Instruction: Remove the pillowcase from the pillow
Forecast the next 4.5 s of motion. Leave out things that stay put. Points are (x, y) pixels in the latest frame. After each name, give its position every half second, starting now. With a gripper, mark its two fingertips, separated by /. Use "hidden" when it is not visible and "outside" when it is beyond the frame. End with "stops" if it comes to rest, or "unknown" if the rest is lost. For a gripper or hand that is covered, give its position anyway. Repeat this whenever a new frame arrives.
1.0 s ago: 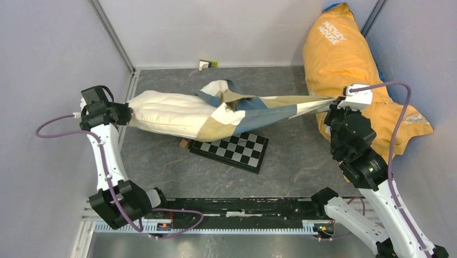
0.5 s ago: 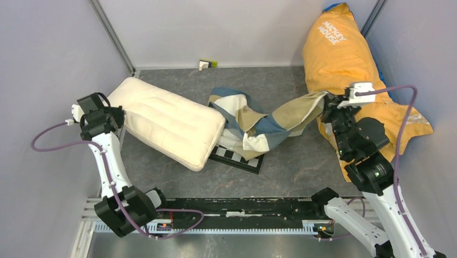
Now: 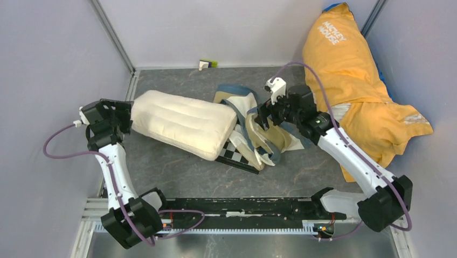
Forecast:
cream pillow: (184, 124) (181, 128) (176, 127) (174, 126) (165, 124) (155, 123) stops
blue, tan and cream pillowcase: (257, 127) (251, 127) (249, 125) (257, 87) (265, 85) (253, 92) (255, 96) stops
robot's left gripper: (131, 120)/(132, 102) (163, 98)/(179, 89) (189, 117)/(208, 115) (203, 127)/(224, 131) (201, 123)/(219, 127) (178, 116)/(199, 114) (172, 132)/(192, 128) (173, 135)/(192, 133) (154, 126)/(173, 120) (157, 119)/(175, 115)
robot's right gripper: (254, 119)/(269, 108) (255, 144)/(270, 132) (263, 134)/(263, 134) (280, 69)/(280, 69) (283, 63)/(283, 63) (255, 67)/(277, 59) (273, 116)/(294, 107) (276, 141)/(295, 134) (304, 133)/(325, 133) (306, 126)/(327, 126)

